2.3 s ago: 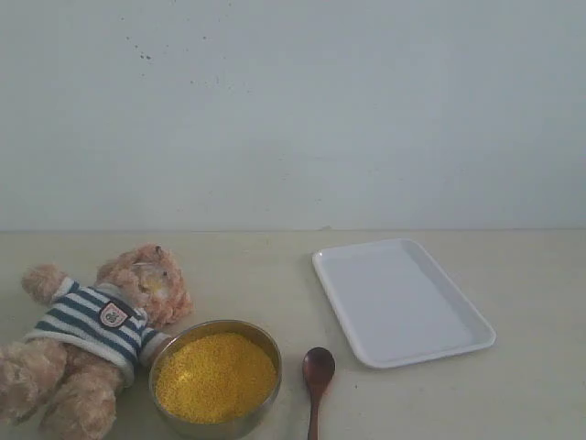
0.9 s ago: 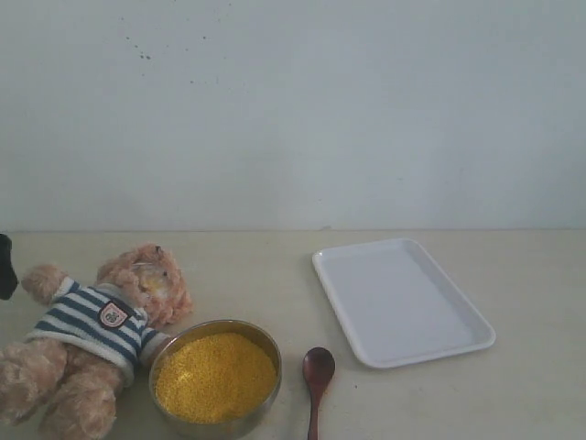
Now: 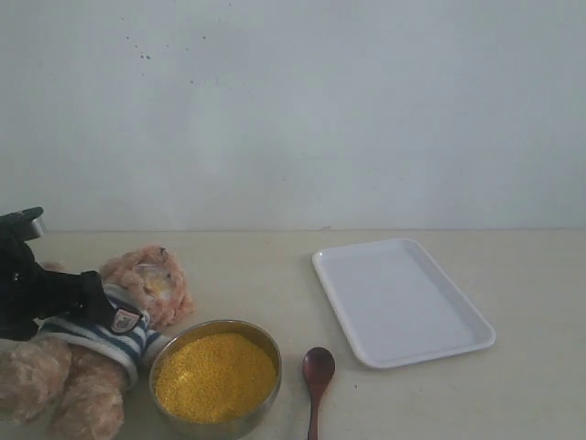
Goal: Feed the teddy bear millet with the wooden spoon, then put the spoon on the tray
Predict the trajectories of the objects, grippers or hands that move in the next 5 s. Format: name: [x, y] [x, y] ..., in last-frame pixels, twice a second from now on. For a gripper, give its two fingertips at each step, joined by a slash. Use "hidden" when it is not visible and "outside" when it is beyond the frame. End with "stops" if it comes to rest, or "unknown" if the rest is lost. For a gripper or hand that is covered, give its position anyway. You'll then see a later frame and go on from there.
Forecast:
teddy bear in striped sweater: [93, 339] [93, 338] [92, 337] [81, 257] [98, 300] [110, 294] [107, 284] [106, 284] [105, 287] stops
robot's left gripper: [43, 333]/[116, 320] [82, 344]/[135, 328] [101, 339]/[127, 332] [54, 250]/[83, 238] [93, 300]/[116, 279] [135, 300]/[145, 274] [122, 283]/[131, 257] [122, 282]/[131, 257] [114, 286]/[127, 265] stops
robot's right gripper: outside outside outside outside outside outside outside outside outside [582, 226]/[582, 225] [362, 393]/[363, 393]

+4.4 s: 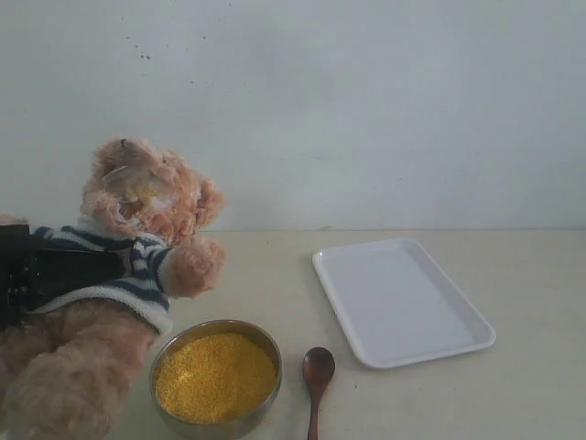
teddy bear in striped sweater: [104, 289] [104, 289] [104, 289] [104, 290] [104, 290] [101, 289] [87, 286] [72, 283] [58, 294] stops
dark wooden spoon: [316, 398] [316, 398] [316, 398] [315, 398] [315, 399] [317, 392] [329, 355] [342, 317] [287, 346] [254, 373] [243, 386]
robot's left gripper: [114, 286]/[127, 265] [114, 285]/[127, 267] [111, 286]/[126, 269] [111, 286]/[126, 269] [111, 286]/[126, 269] [100, 283]/[115, 266] [59, 296]/[81, 279] [56, 277]/[78, 260] [31, 296]/[57, 282] stops
robot's right gripper: outside [403, 346]/[403, 346] [290, 436]/[356, 409] [266, 432]/[327, 398] outside [344, 428]/[358, 425] [434, 408]/[445, 397] [388, 346]/[396, 330] [325, 375]/[327, 357] [283, 388]/[288, 372] [270, 409]/[275, 392]

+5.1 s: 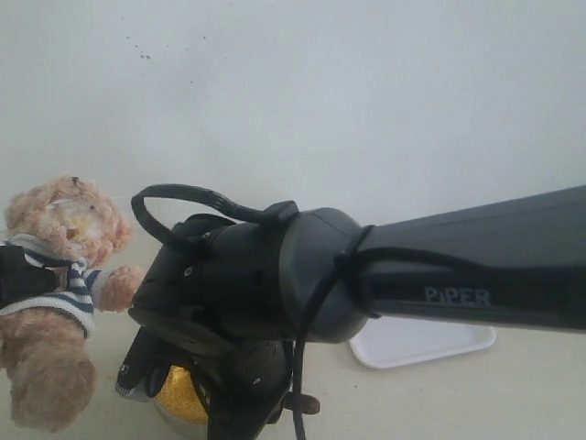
teddy bear in striped sweater: [55, 297] [55, 297] [61, 306] [64, 330] [58, 383] [77, 399] [73, 420] [73, 429] [72, 432] [78, 433] [87, 434]
dark wooden spoon: [242, 388] [251, 399] [257, 382] [264, 373] [258, 372] [255, 349] [257, 351] [255, 350] [228, 351] [186, 355] [147, 362]
robot's left gripper: [32, 296]/[58, 281] [32, 296]/[58, 281] [50, 291]/[73, 275] [31, 339]/[56, 318] [18, 405]/[45, 386] [52, 423]/[74, 402] outside/[66, 436] outside outside outside outside
robot's right gripper: [270, 411]/[276, 394] [269, 425]/[278, 410] [273, 406]/[284, 395] [285, 407]/[295, 397] [271, 404]/[282, 394] [270, 379]/[281, 370] [273, 380]/[284, 370] [270, 379]/[281, 370] [260, 376]/[271, 367] [201, 391]/[214, 380] [179, 397]/[190, 381]

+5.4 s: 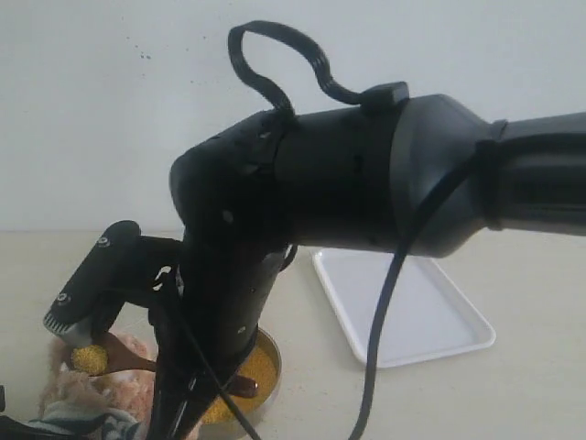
teddy bear in striped sweater: [87, 434] [87, 434] [87, 434] [87, 434] [88, 432] [95, 422] [94, 372] [83, 304] [81, 302] stops
dark wooden spoon: [154, 367] [174, 341] hidden hidden hidden hidden [286, 279] [277, 338] [244, 341] [249, 345] [253, 359]
robot's left gripper: outside outside outside outside outside outside [95, 416]/[103, 381] [81, 288]/[91, 258] [97, 326]/[106, 295] [101, 316]/[108, 286] [100, 316]/[108, 287]
robot's right gripper: [191, 395]/[198, 377] [214, 364]/[219, 346] [212, 369]/[216, 349] [214, 361]/[218, 342] [207, 348]/[213, 329] [283, 275]/[290, 256] [351, 339]/[358, 322] [328, 341]/[328, 323] [280, 353]/[279, 337] [274, 359]/[273, 343] [290, 367]/[289, 352]

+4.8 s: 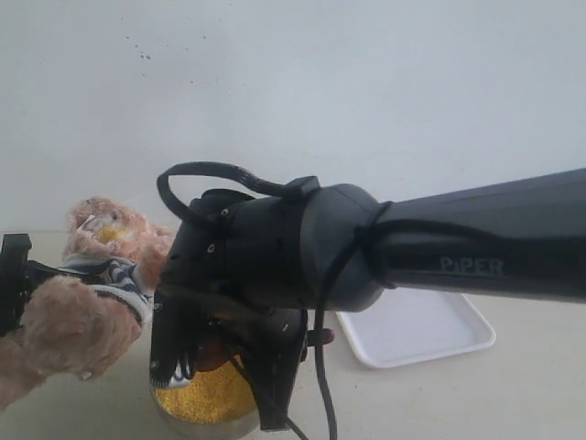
teddy bear in striped sweater: [84, 299] [84, 299] [84, 299] [84, 299] [85, 299] [86, 300] [88, 301] [88, 301] [88, 300] [88, 299] [89, 321]
dark wooden spoon: [255, 346] [252, 379] [255, 378] [256, 379] [262, 376] [276, 369] [274, 366] [257, 364] [254, 362] [278, 363] [292, 377]
robot's left gripper: [101, 316]/[108, 286] [100, 316]/[108, 287] [101, 316]/[109, 286] [101, 316]/[109, 286] [100, 316]/[109, 287] [98, 318]/[107, 290] [102, 313]/[110, 285] [104, 317]/[111, 289] [107, 313]/[113, 284] [107, 313]/[113, 284] [108, 338]/[114, 307]
robot's right gripper: [287, 356]/[286, 341] [276, 397]/[277, 381] [281, 394]/[282, 378] [285, 401]/[288, 385] [301, 392]/[304, 377] [315, 370]/[320, 358] [303, 398]/[311, 389] [273, 389]/[281, 382] [274, 402]/[283, 395] [291, 391]/[301, 385] [307, 403]/[317, 397]

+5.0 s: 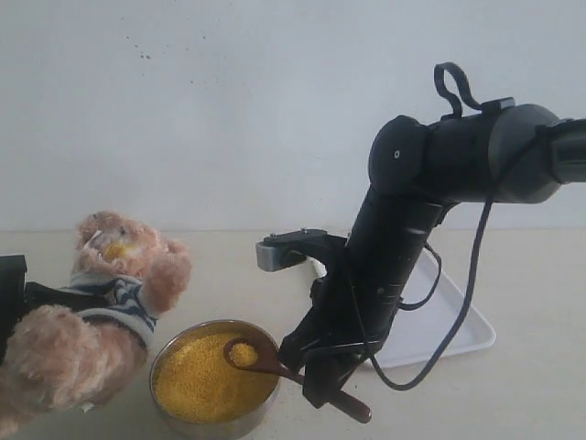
teddy bear in striped sweater: [89, 321] [108, 378] [108, 384] [105, 382] [101, 374] stops
dark wooden spoon: [292, 377] [278, 313] [201, 275] [177, 280] [189, 313] [177, 306] [171, 299] [174, 292] [178, 285] [197, 272] [220, 257]
robot's left gripper: [108, 338]/[114, 307] [104, 422]/[113, 386] [103, 436]/[113, 400] [102, 416]/[110, 380] [102, 412]/[110, 375] stops
robot's right gripper: [307, 403]/[317, 397] [293, 338]/[304, 332] [234, 312]/[245, 305] [194, 351]/[206, 342] [210, 346]/[221, 335] [196, 340]/[204, 325] [206, 327]/[213, 312] [206, 316]/[211, 300] [212, 306]/[216, 289] [226, 292]/[230, 275] [252, 279]/[259, 264]

